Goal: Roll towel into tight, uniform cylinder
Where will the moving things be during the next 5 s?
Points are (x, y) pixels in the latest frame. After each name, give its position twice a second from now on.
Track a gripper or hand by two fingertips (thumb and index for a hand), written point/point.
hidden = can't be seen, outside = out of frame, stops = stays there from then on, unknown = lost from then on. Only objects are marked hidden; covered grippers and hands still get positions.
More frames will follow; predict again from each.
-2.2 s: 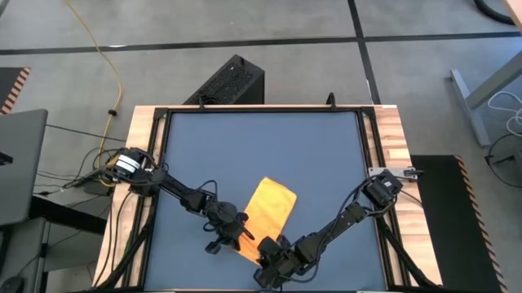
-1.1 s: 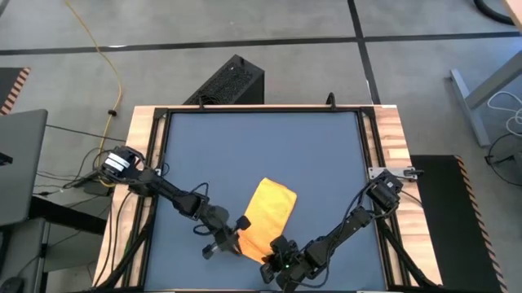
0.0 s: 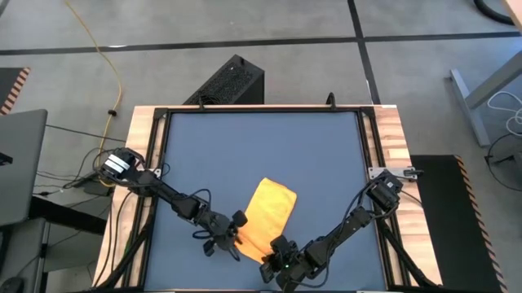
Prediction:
robot's left gripper: (242, 244)/(240, 246) (239, 245)/(239, 245) (238, 245)/(238, 245) (239, 244)/(239, 244) (239, 244)/(239, 244) (239, 244)/(239, 244) (238, 246)/(238, 246) (233, 243)/(233, 243) (234, 240)/(234, 240) (232, 234)/(231, 237) (239, 257)/(238, 259)
robot's right gripper: (263, 257)/(263, 257) (263, 256)/(266, 255) (268, 255)/(274, 251) (263, 268)/(265, 258) (259, 262)/(259, 253) (263, 263)/(263, 253) (263, 263)/(265, 256) (264, 265)/(264, 265) (263, 267)/(264, 266) (266, 263)/(267, 262) (266, 259)/(266, 259)

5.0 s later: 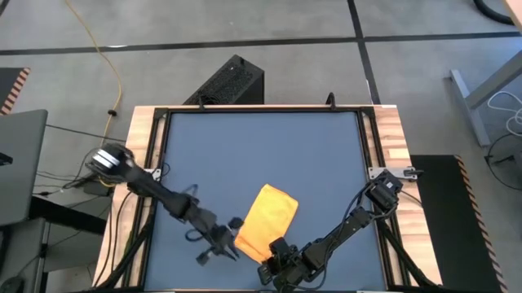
orange towel: (267, 225) (267, 225) (268, 224) (268, 223) (268, 223) (268, 223) (268, 223) (268, 223) (268, 225) (269, 231) (269, 235)
robot's left gripper: (239, 257)/(238, 259) (252, 256)/(252, 256) (253, 250)/(253, 250) (252, 247)/(252, 247) (252, 247)/(252, 247) (252, 247)/(252, 247) (250, 247)/(250, 247) (250, 247)/(250, 247) (248, 247)/(247, 247) (238, 248)/(238, 248) (239, 251)/(235, 255)
robot's right gripper: (266, 259)/(266, 259) (265, 258)/(266, 258) (263, 260)/(265, 258) (263, 258)/(267, 255) (268, 266)/(276, 259) (262, 267)/(265, 257) (267, 262)/(269, 253) (268, 258)/(270, 251) (270, 258)/(270, 257) (264, 270)/(264, 269) (261, 271)/(262, 270)

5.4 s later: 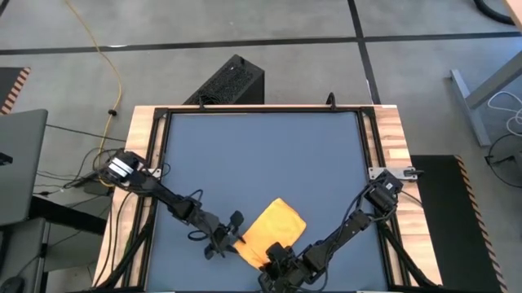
robot's left gripper: (246, 245)/(239, 253) (242, 247)/(241, 250) (238, 250)/(238, 250) (239, 240)/(238, 243) (246, 249)/(243, 251) (255, 259)/(255, 259) (257, 253)/(257, 253) (256, 253)/(256, 253) (258, 248)/(258, 248) (257, 250)/(257, 250) (258, 253)/(258, 253)
robot's right gripper: (260, 269)/(261, 268) (263, 269)/(264, 268) (266, 270)/(267, 269) (267, 268)/(268, 268) (268, 264)/(269, 264) (268, 263)/(269, 263) (266, 263)/(269, 263) (266, 262)/(273, 260) (270, 272)/(275, 266) (271, 268)/(274, 260) (269, 266)/(272, 258)

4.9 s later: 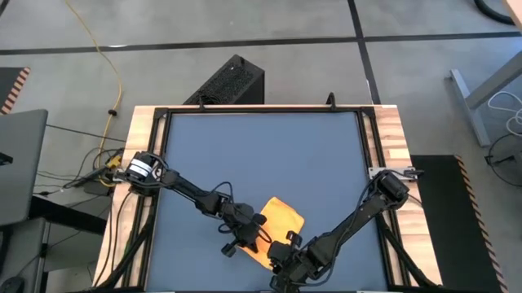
orange towel: (272, 233) (272, 233) (272, 233) (272, 233) (272, 233) (272, 233) (272, 233) (272, 234) (276, 240) (278, 244) (278, 244)
robot's left gripper: (258, 253)/(258, 253) (257, 252)/(257, 252) (257, 251)/(257, 251) (259, 250)/(259, 250) (259, 248)/(259, 248) (258, 248)/(258, 248) (258, 248)/(258, 248) (260, 243)/(260, 243) (252, 246)/(252, 246) (248, 252)/(245, 254) (257, 244)/(249, 254)
robot's right gripper: (269, 266)/(272, 258) (277, 268)/(278, 260) (319, 242)/(319, 239) (352, 233)/(352, 232) (285, 255)/(286, 253) (269, 267)/(269, 257) (268, 269)/(271, 256) (270, 263)/(270, 261) (269, 270)/(270, 269) (272, 271)/(272, 271) (275, 268)/(275, 268)

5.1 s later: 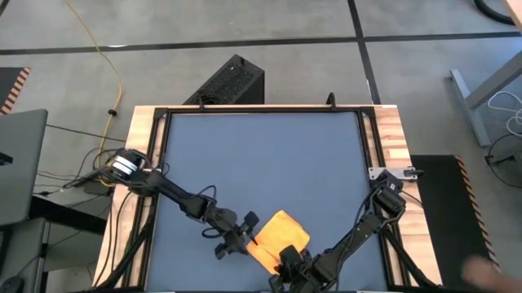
hand on the left: outside outside outside outside (456, 26)/(452, 22) (421, 32)/(415, 33) (380, 10)/(375, 11) (344, 26)/(340, 30) (369, 15)/(365, 20) outside outside
hand on the right: (470, 261)/(463, 273) outside outside (418, 103)/(414, 112) (402, 97)/(401, 106) (457, 72)/(456, 79) (431, 46)/(429, 53) outside (383, 16)/(388, 23) outside outside
robot's left gripper: (258, 246)/(250, 255) (260, 248)/(254, 254) (258, 247)/(257, 247) (262, 240)/(262, 241) (260, 235)/(260, 235) (261, 230)/(259, 233) (257, 221)/(252, 226) (249, 231)/(245, 235) (266, 232)/(258, 241) (273, 236)/(263, 247) (271, 238)/(263, 246)
robot's right gripper: (276, 269)/(276, 269) (279, 270)/(280, 270) (278, 270)/(284, 266) (276, 272)/(282, 263) (272, 265)/(277, 257) (277, 262)/(280, 257) (282, 268)/(282, 268) stops

